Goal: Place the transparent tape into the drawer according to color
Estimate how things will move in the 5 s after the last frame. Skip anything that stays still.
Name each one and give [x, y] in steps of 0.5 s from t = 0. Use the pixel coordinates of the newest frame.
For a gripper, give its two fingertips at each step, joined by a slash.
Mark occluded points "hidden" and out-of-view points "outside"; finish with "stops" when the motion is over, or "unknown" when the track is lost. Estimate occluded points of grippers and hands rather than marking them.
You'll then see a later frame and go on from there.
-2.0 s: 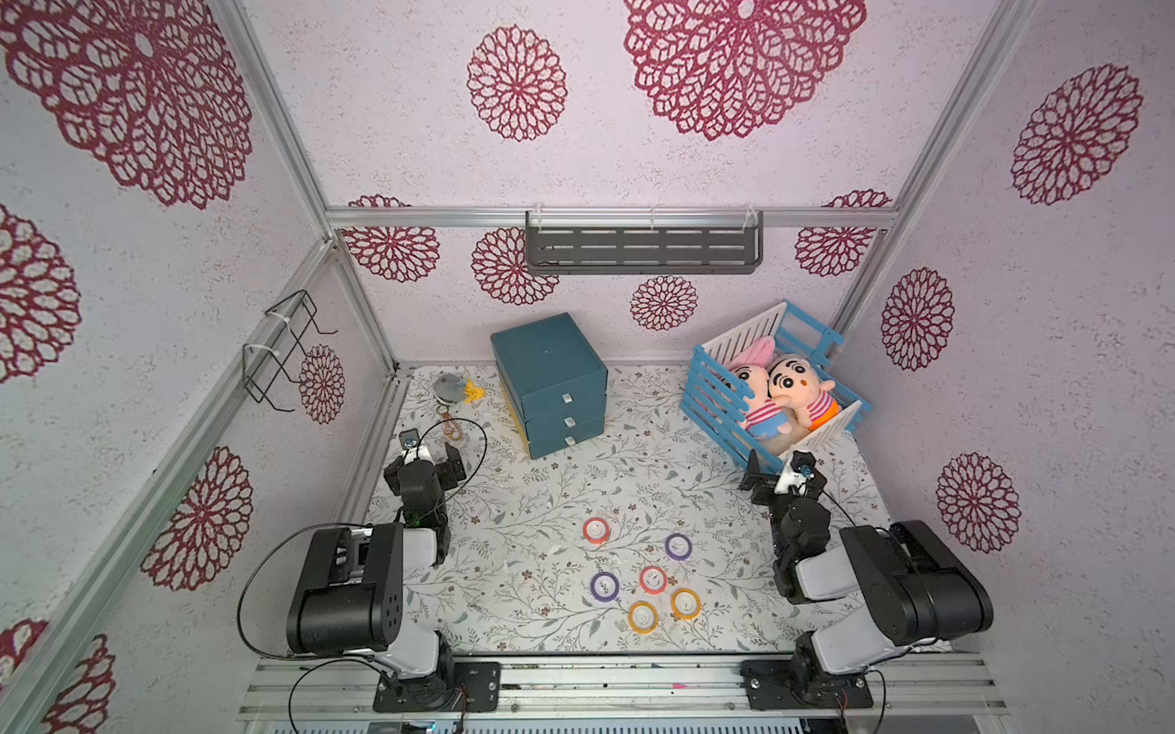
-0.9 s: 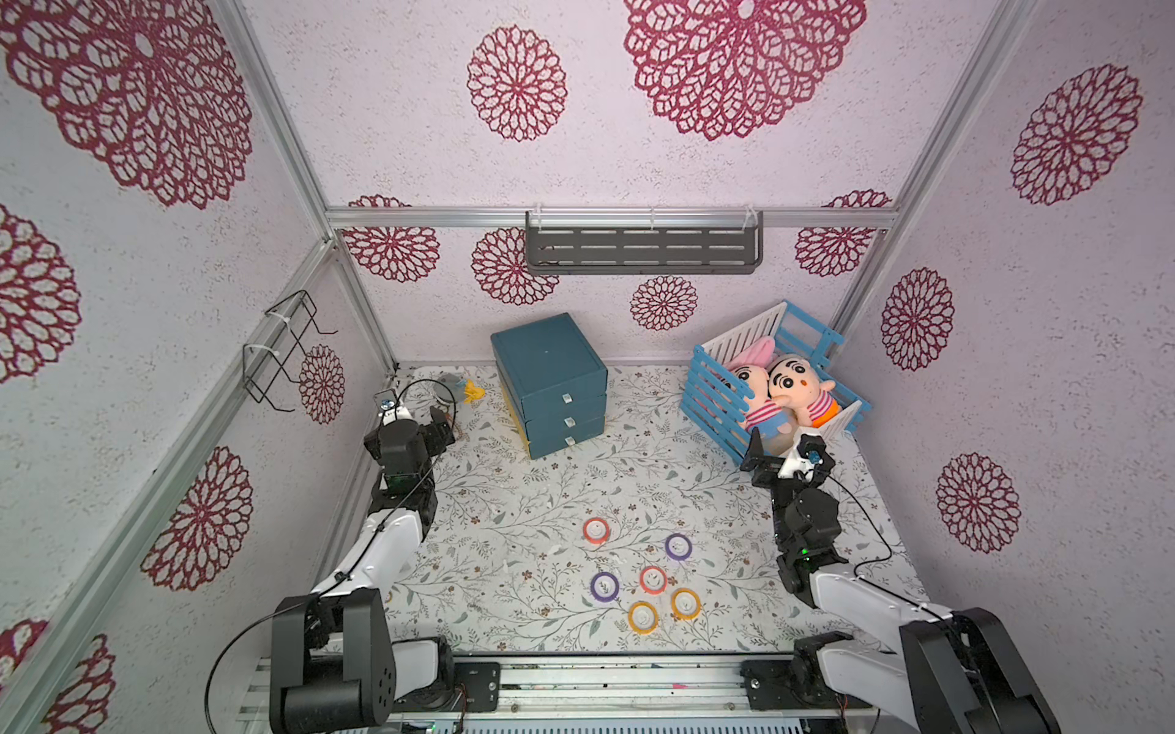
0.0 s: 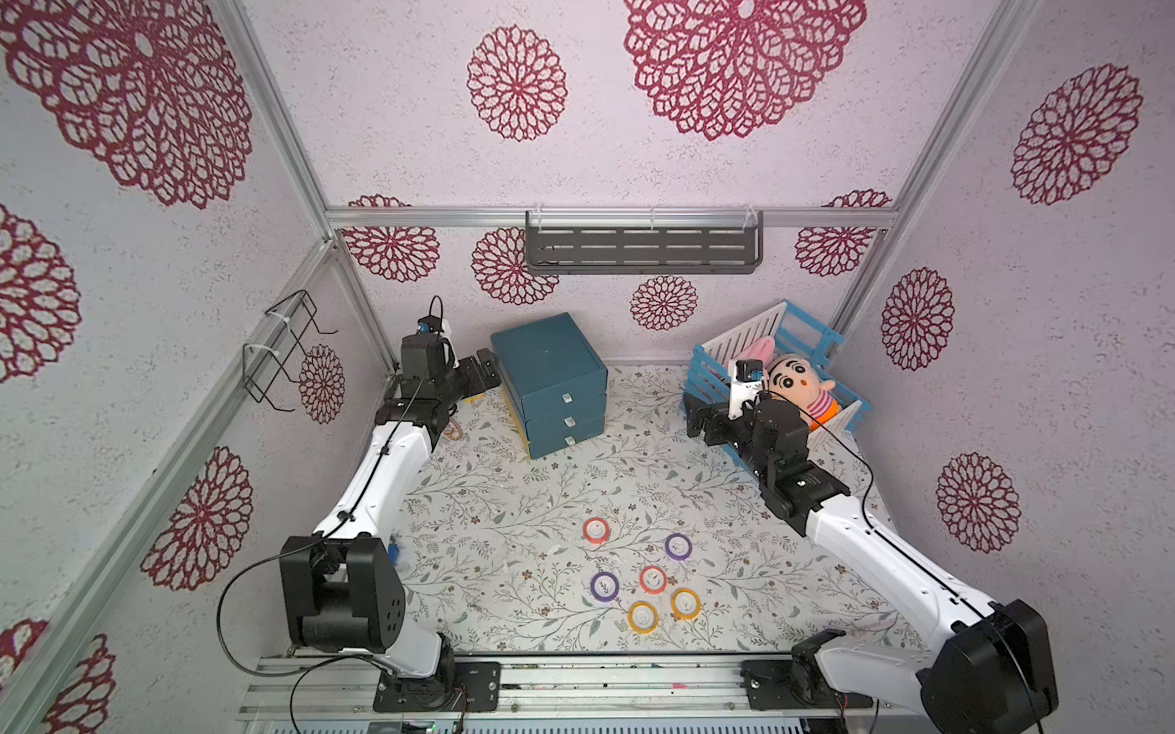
robot's left gripper: [456, 372]/[497, 358] [483, 365]/[525, 353] [498, 375]/[530, 367] [513, 376]/[539, 370] [530, 382]/[557, 378] [515, 387]/[556, 382] [489, 414]/[529, 403] [479, 413]/[519, 399] stops
robot's right gripper: [684, 397]/[732, 390] [677, 405]/[724, 398] [677, 406]/[724, 399] [677, 407]/[724, 399] [653, 387]/[696, 378] [618, 360]/[651, 353] [605, 357]/[631, 353] [602, 395]/[625, 390] [600, 370]/[628, 359] [594, 339]/[623, 328] [590, 368]/[616, 360]

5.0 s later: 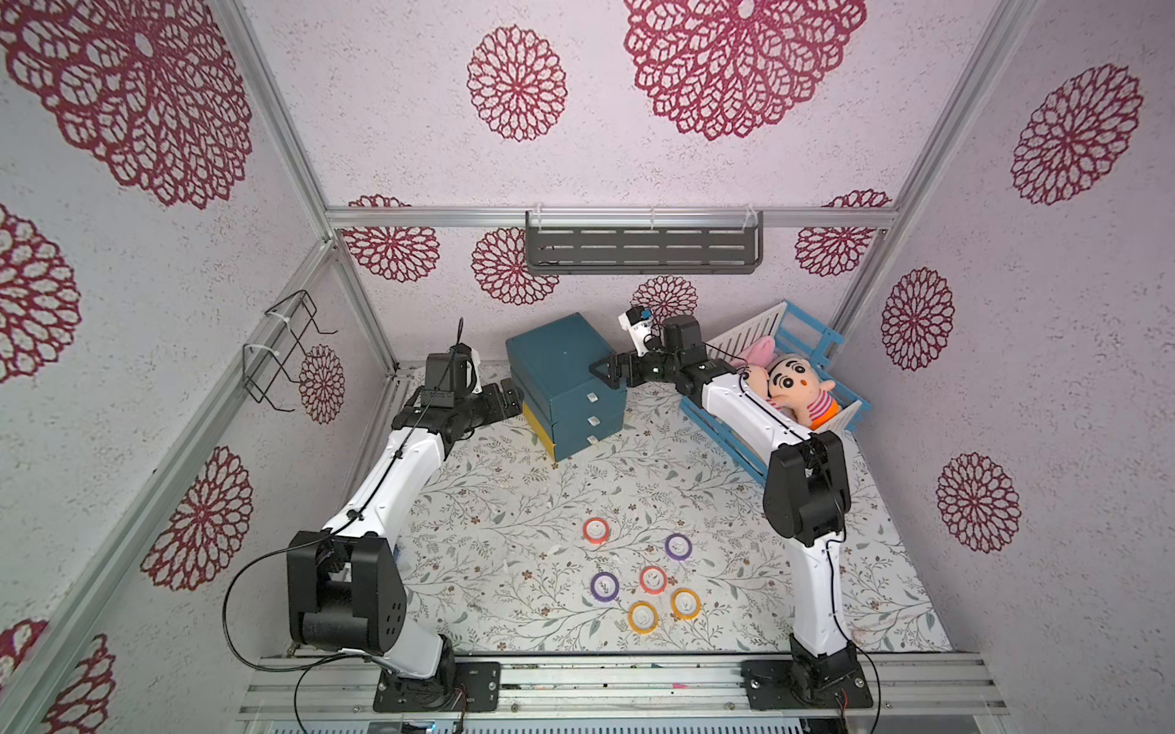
robot's left gripper: [482, 407]/[521, 394] [482, 406]/[521, 393] [504, 406]/[540, 394] [528, 402]/[563, 393] [534, 401]/[571, 392] [526, 397]/[559, 387] stops
robot's right gripper: [590, 368]/[616, 360] [584, 391]/[610, 382] [608, 391]/[639, 378] [627, 409]/[658, 396] [619, 420]/[649, 411] [596, 426]/[614, 427] [593, 420]/[603, 425] [592, 416]/[599, 422] [594, 413]/[600, 420] [596, 405]/[600, 410] [597, 407]/[598, 409]

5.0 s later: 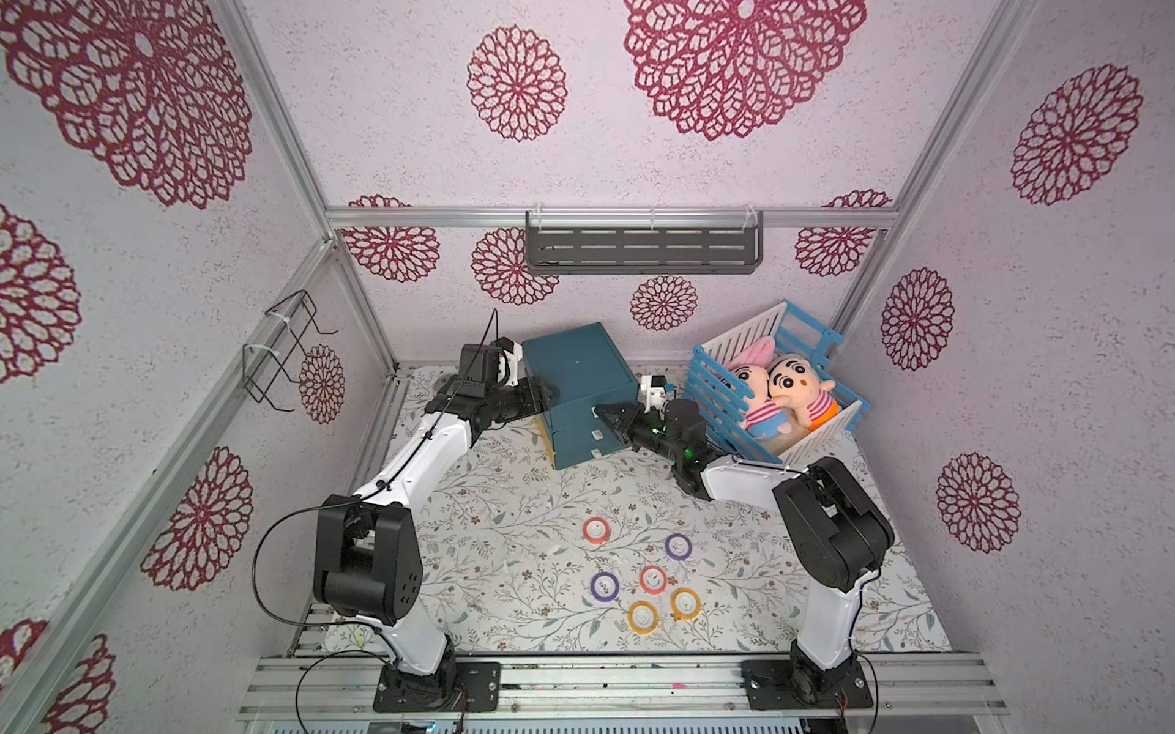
teal drawer with pull tab: [582, 374] [585, 382] [590, 394] [597, 407] [600, 416] stops
robot's left gripper: [534, 399]/[557, 392] [534, 399]/[557, 392] [535, 399]/[557, 391] [535, 396]/[557, 389] [535, 396]/[557, 389] [531, 396]/[561, 387] [517, 410]/[553, 398] [500, 453]/[538, 440] [500, 477]/[538, 463] stops
robot's right gripper: [597, 407]/[598, 409] [601, 412]/[602, 414] [613, 429]/[614, 430] [619, 444]/[620, 445] [613, 447]/[624, 461] [620, 454]/[645, 466] [644, 493]/[684, 492] [665, 521]/[708, 517] [679, 537]/[707, 535] [682, 542]/[703, 541] [682, 544]/[693, 543]

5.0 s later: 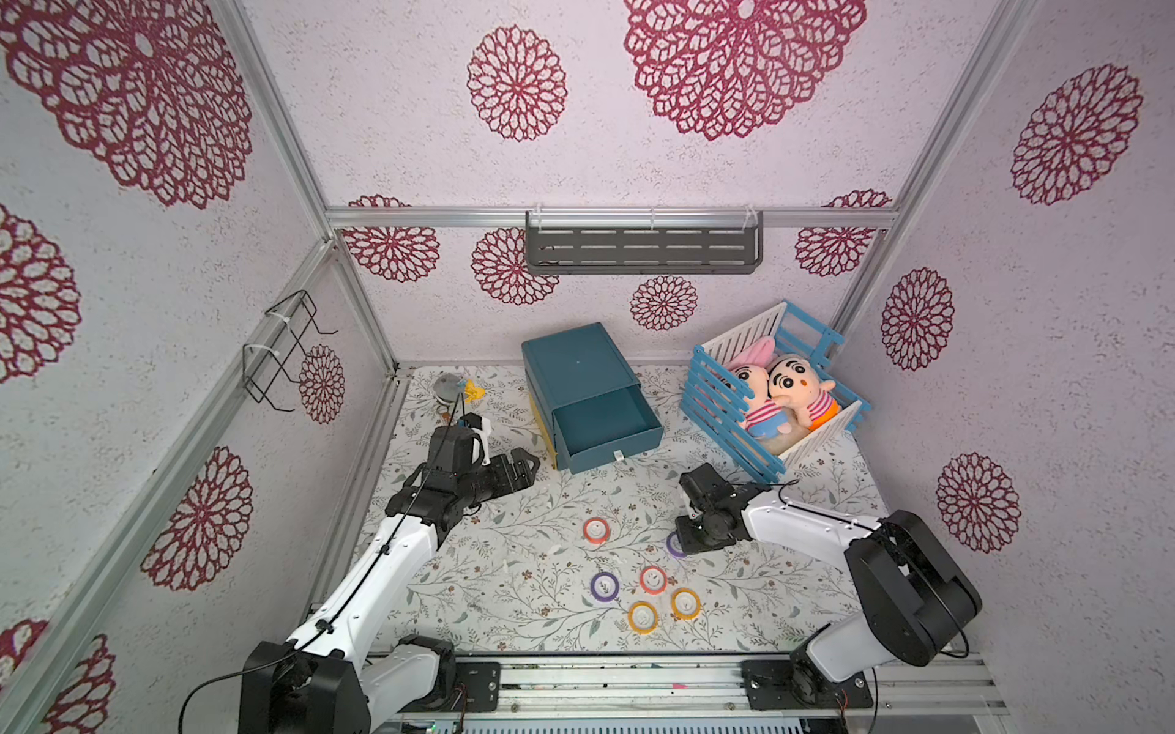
purple tape ring: [679, 543] [679, 541] [681, 538] [675, 494] [682, 470] [704, 486] [712, 492] [712, 493] [716, 495] [714, 494] hidden
robot's left gripper: [501, 476]/[539, 462] [503, 477]/[540, 464] [504, 479]/[541, 465] [506, 479]/[543, 466] [508, 482]/[545, 470] [509, 491]/[547, 480] stops
robot's right gripper: [682, 544]/[693, 543] [684, 543]/[691, 542] [685, 538]/[693, 537] [681, 496]/[689, 495] [677, 438]/[685, 438] [655, 416]/[657, 415] [686, 437]/[719, 436] [699, 481]/[739, 481] [689, 472]/[728, 473] [681, 484]/[717, 486] [678, 494]/[714, 495]

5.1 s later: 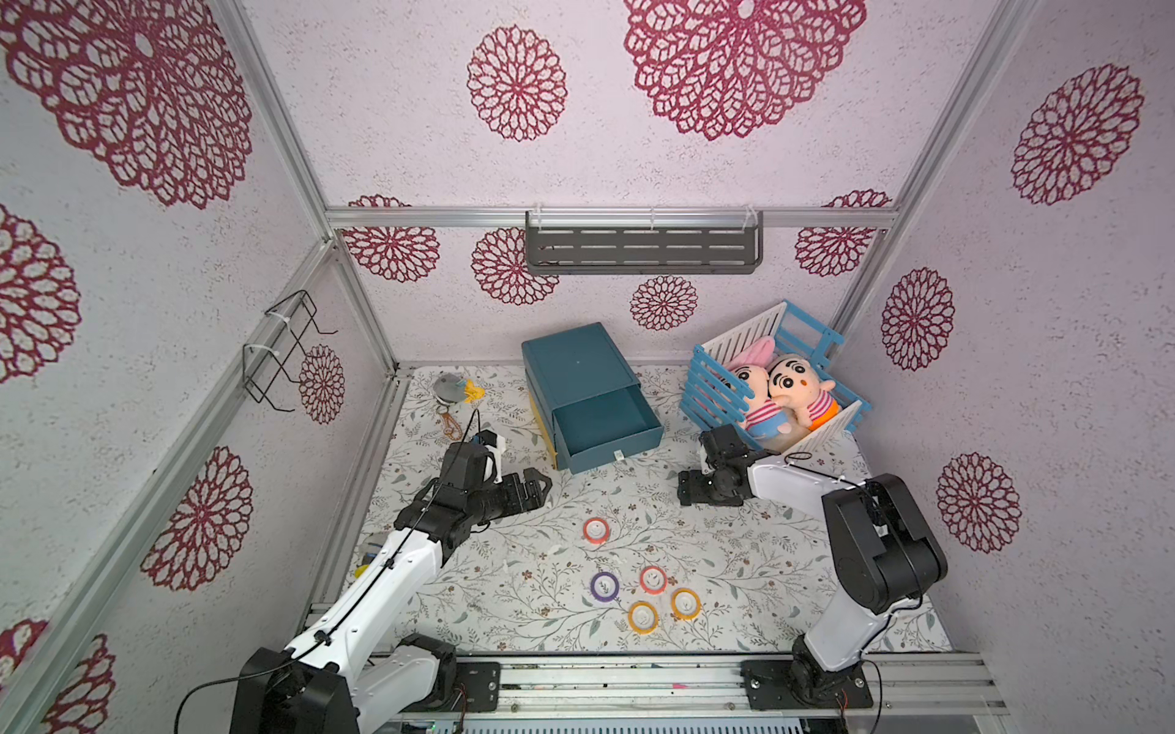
purple tape ring: hidden hidden [709, 506] [707, 506] [709, 508] [727, 516] hidden [644, 462] stops
robot's right gripper: [679, 495]/[714, 496] [691, 509]/[715, 507] [693, 512]/[709, 510] [696, 513]/[704, 511] [700, 514]/[707, 512] [715, 517]/[723, 516] [710, 459]/[718, 458] [679, 412]/[681, 412] [687, 463]/[719, 462] [667, 484]/[702, 486] [652, 475]/[685, 480]

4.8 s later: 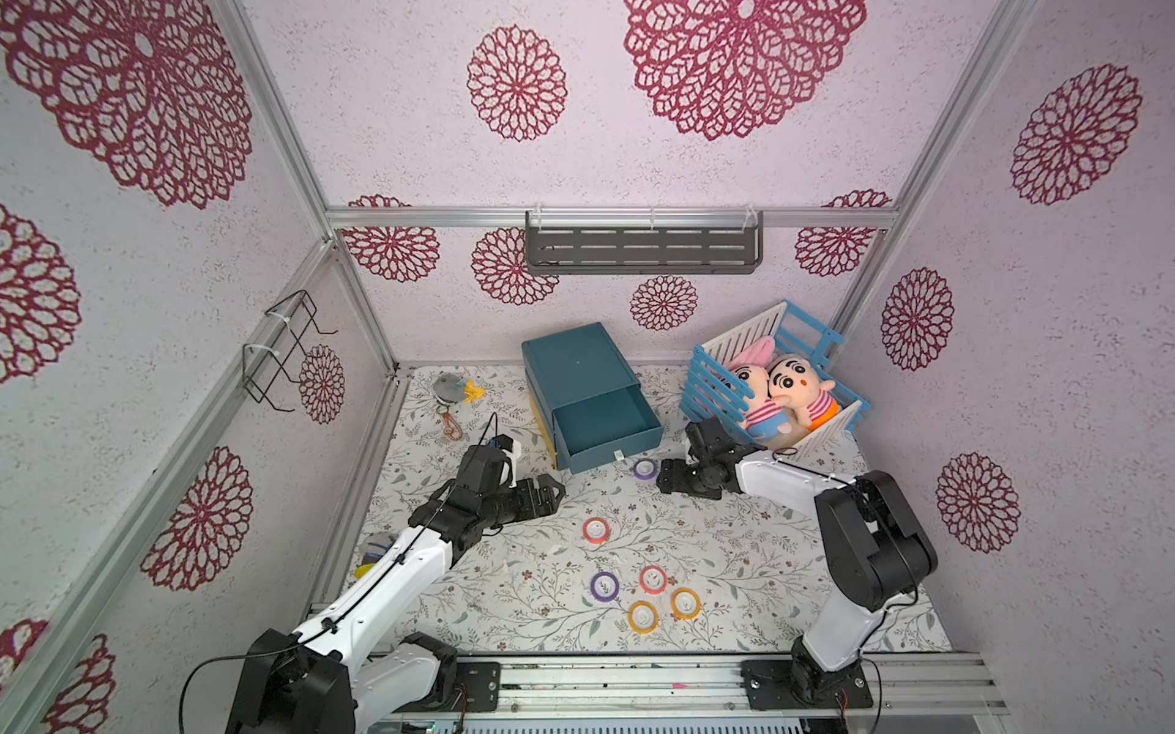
purple tape ring: [644, 468] [641, 470] [641, 470] [641, 470] [641, 470] [655, 477] [688, 500] stops
robot's right gripper: [658, 482]/[692, 487] [645, 456]/[679, 461] [642, 462]/[676, 465] [647, 467]/[682, 468] [649, 469]/[684, 468] [664, 482]/[700, 480] [694, 507]/[732, 504] [698, 504]/[727, 503] [698, 507]/[719, 506] [697, 500]/[710, 499] [693, 493]/[707, 491]

